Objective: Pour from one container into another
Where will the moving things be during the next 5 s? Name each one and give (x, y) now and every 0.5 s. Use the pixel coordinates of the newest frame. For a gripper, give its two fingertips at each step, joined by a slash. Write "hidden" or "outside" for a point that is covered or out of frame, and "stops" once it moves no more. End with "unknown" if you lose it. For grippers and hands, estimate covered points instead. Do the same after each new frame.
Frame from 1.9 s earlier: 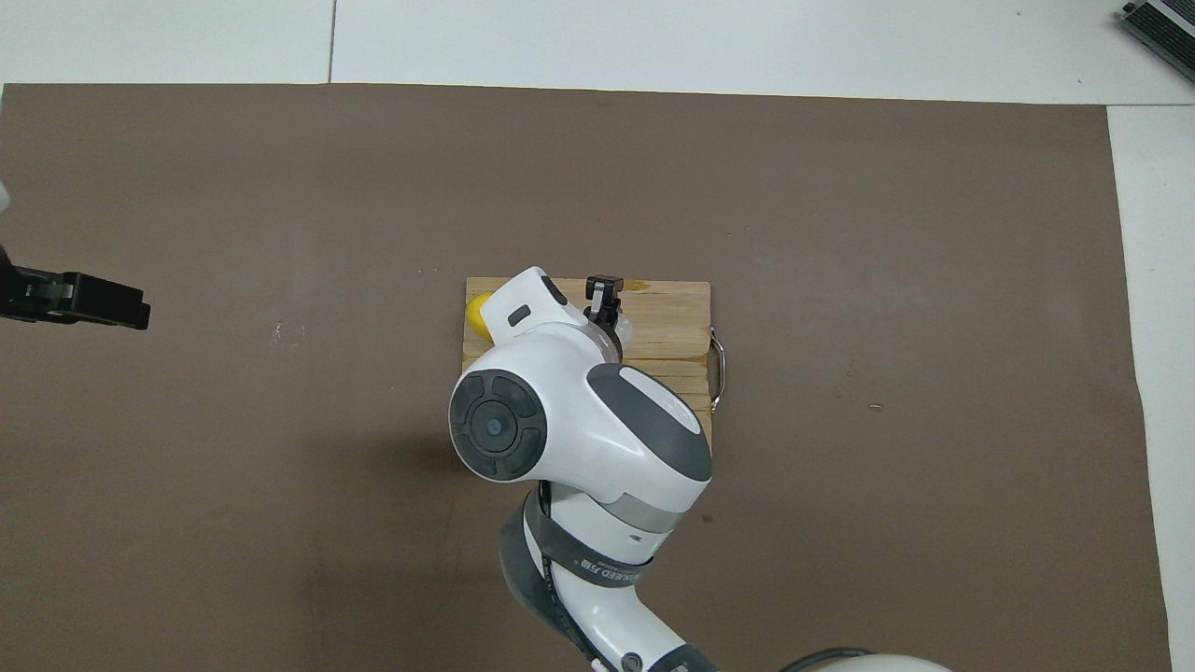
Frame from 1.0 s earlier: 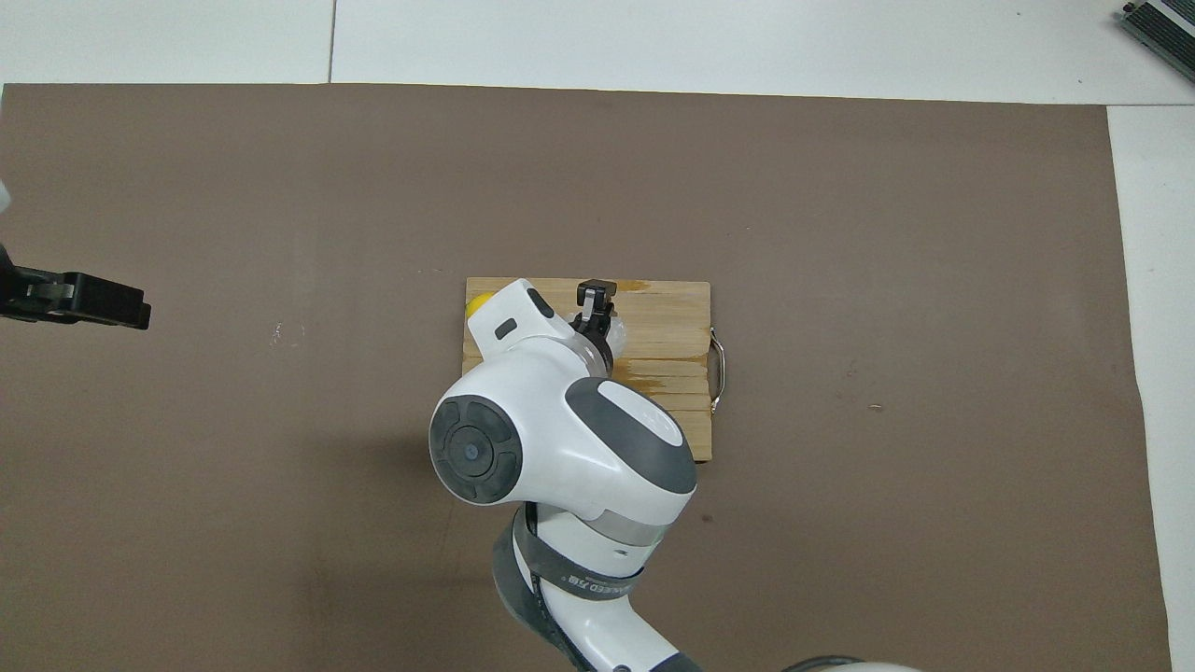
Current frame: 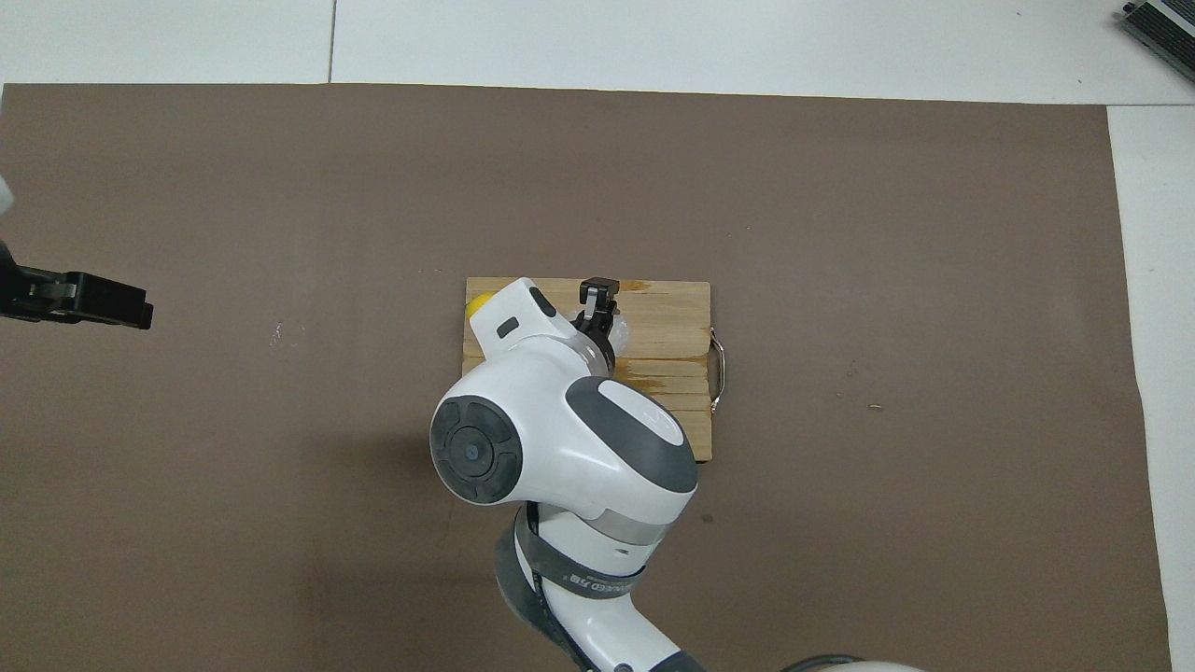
small clear glass cup: (603, 336) (604, 335) (606, 333) (607, 332) hidden hidden (669, 283) (713, 288) (767, 307) (812, 333) (828, 354)
robot's right gripper: (614, 305)/(608, 348) (617, 303)/(609, 346) (615, 304)/(605, 347) (637, 293)/(623, 336) (661, 280)/(644, 323) (677, 271)/(660, 313) (711, 263)/(693, 305) (742, 277)/(727, 317) (783, 295)/(772, 334) (809, 317)/(801, 354) (819, 336)/(811, 373)

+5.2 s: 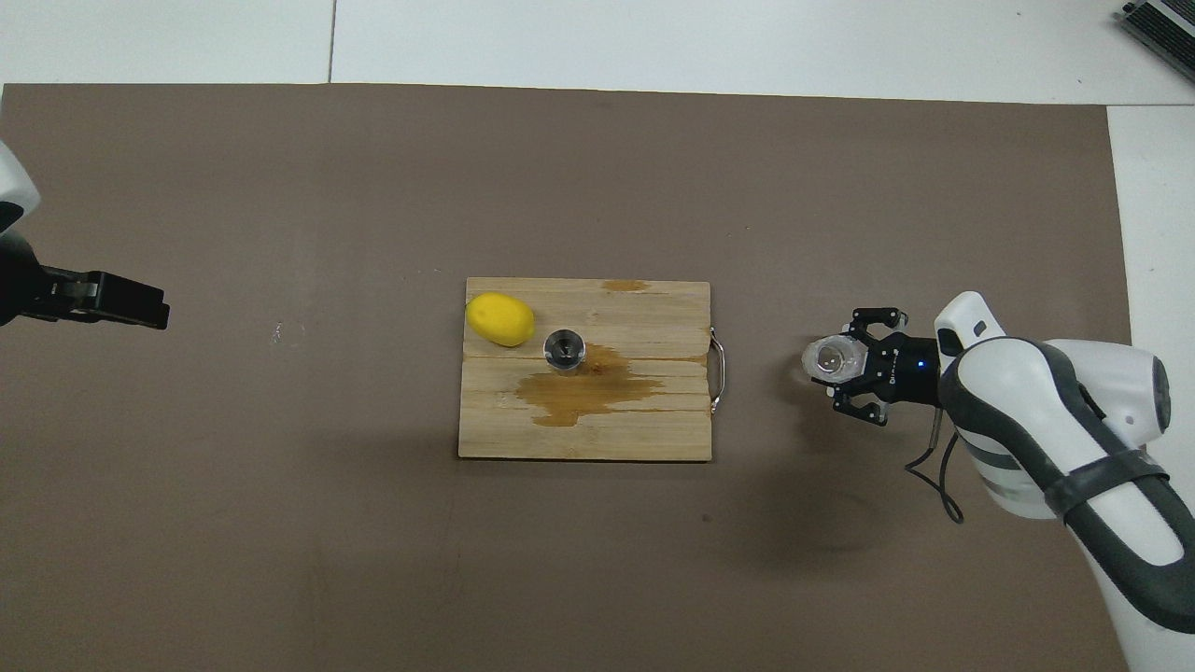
robot's right gripper: (823, 339)/(816, 376) (827, 347)/(820, 383) (828, 351)/(820, 390) (840, 336)/(826, 398) (857, 329)/(842, 393) (876, 331)/(862, 398) (895, 329)/(874, 396) (903, 302)/(869, 368) (961, 267)/(896, 319) (1013, 270)/(919, 292) (1066, 290)/(957, 291)

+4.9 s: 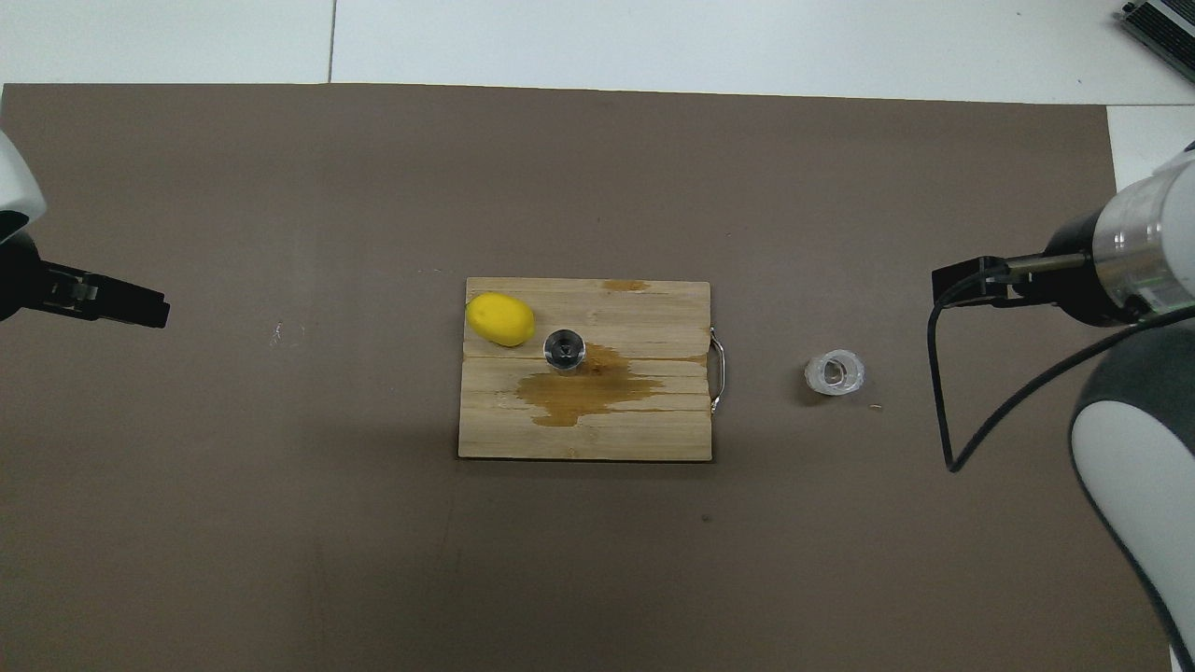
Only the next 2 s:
robot's right gripper: (1056, 287)/(950, 291) (1080, 305)/(971, 304) (1089, 334)/(982, 328) (1084, 325)/(978, 317) (1083, 323)/(978, 314)

